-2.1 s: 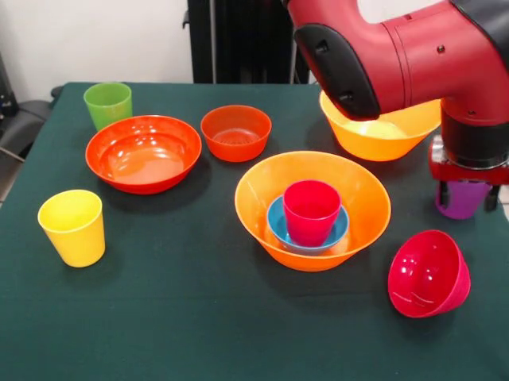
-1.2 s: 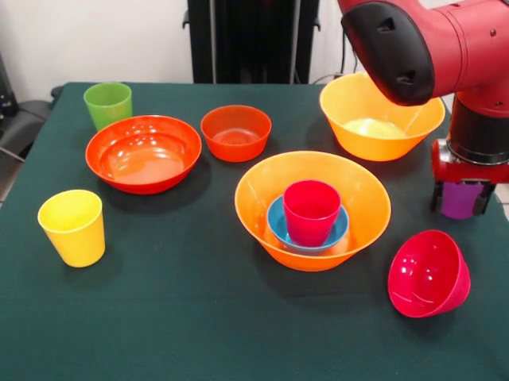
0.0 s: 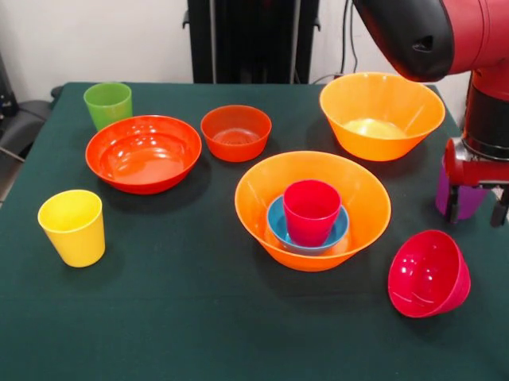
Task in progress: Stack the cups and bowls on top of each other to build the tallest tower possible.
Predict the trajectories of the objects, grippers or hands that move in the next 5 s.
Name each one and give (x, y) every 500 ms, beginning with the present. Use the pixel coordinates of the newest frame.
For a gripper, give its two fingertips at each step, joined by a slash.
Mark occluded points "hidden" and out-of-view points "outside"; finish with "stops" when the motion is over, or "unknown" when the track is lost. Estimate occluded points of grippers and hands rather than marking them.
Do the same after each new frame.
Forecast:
pink bowl: (429, 274) (429, 288) (429, 292) (432, 288) (415, 292) (415, 292) (422, 291) (430, 291) stops
gripper: (494, 228)/(460, 226) outside/(472, 264) outside/(487, 305) outside/(481, 315) outside/(482, 320) outside/(489, 323) outside/(493, 310) outside/(495, 268) (504, 232)/(462, 225) (471, 215)/(431, 210) (465, 211)/(427, 206)

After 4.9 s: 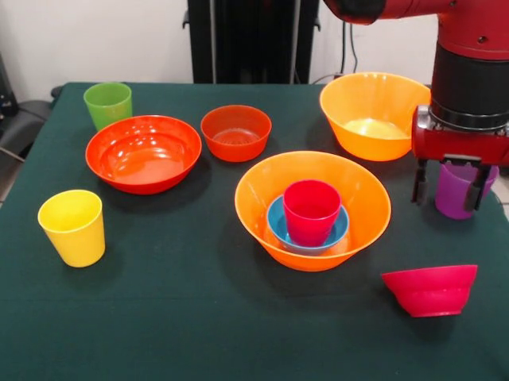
pink bowl: (431, 291) (431, 291) (431, 291) (431, 291) (431, 291) (431, 291) (434, 290) (435, 290) (438, 297) (441, 300) (431, 281)
gripper: (467, 211)/(428, 206) (458, 215)/(421, 210) (469, 237)/(429, 233) (471, 258)/(432, 255) (474, 264)/(438, 261) (478, 271)/(444, 269) (475, 278)/(441, 276) (494, 294)/(457, 292) outside/(474, 306) (488, 309)/(488, 309) (480, 300)/(480, 300)

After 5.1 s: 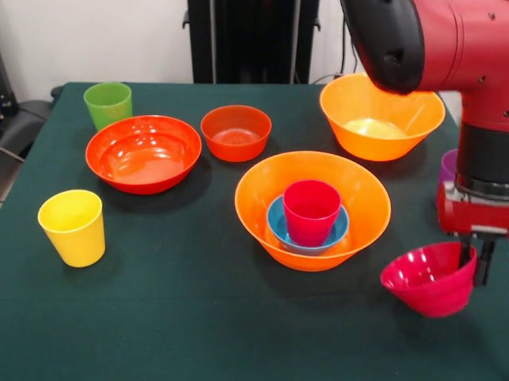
pink bowl: (430, 279) (420, 182) (443, 138) (447, 135) (425, 121) (370, 120) (328, 183) (309, 227) (303, 220) (302, 217) (304, 210)
pink cup: (311, 213) (306, 202) (309, 211) (315, 210) (317, 210) (317, 210) (317, 210) (317, 210) hidden hidden hidden
gripper: (477, 296)/(477, 296) (457, 192)/(457, 192) (490, 148)/(490, 148) (495, 144)/(495, 144) (478, 141)/(478, 141) (415, 123)/(415, 123) (375, 199)/(375, 199) (351, 250)/(351, 250) (340, 242)/(340, 242) (339, 239)/(339, 239) (340, 233)/(340, 233)

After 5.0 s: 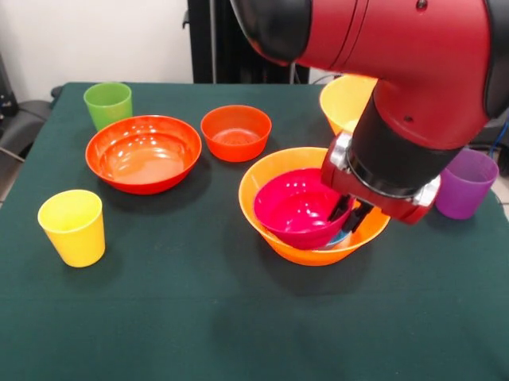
pink bowl: (304, 209) (308, 182) (311, 161) (308, 152) (306, 153) (307, 156) (309, 159) (312, 160) (313, 160) (311, 168) (312, 175)
gripper: (341, 231)/(341, 231) (350, 203)/(350, 203) (352, 180)/(352, 180) (346, 172)/(346, 172) (342, 173)/(342, 173) (343, 176)/(343, 176) (345, 177)/(345, 177) (348, 178)/(348, 178) (349, 179)/(349, 179) (347, 184)/(347, 184) (348, 193)/(348, 193)

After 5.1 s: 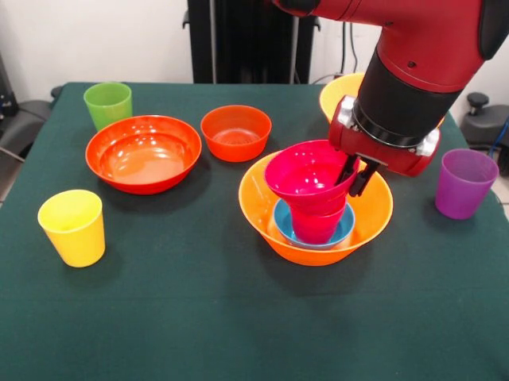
pink bowl: (312, 176) (311, 182) (311, 183) (313, 185) (316, 187) (327, 191) (326, 193) (326, 190) (324, 181) (324, 176) (322, 175)
gripper: (348, 194)/(348, 194) (347, 203)/(347, 203) (347, 203)/(347, 203) (348, 203)/(348, 203) (352, 204)/(352, 204) (363, 207)/(363, 207) (362, 210)/(362, 210) (362, 207)/(362, 207) (360, 198)/(360, 198) (359, 193)/(359, 193) (359, 192)/(359, 192)

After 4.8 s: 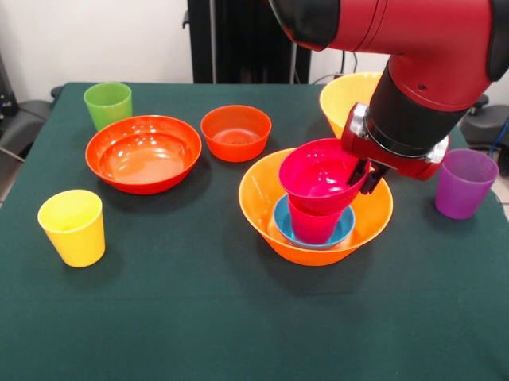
pink bowl: (324, 175) (319, 174) (315, 172) (312, 173) (303, 179) (301, 191) (300, 191) (301, 191) (309, 186) (318, 178) (323, 167)
gripper: (359, 193)/(359, 193) (355, 191)/(355, 191) (350, 190)/(350, 190) (345, 190)/(345, 190) (336, 195)/(336, 195) (335, 209)/(335, 209) (334, 209)/(334, 209) (336, 209)/(336, 209) (342, 203)/(342, 203) (350, 195)/(350, 195) (352, 185)/(352, 185)

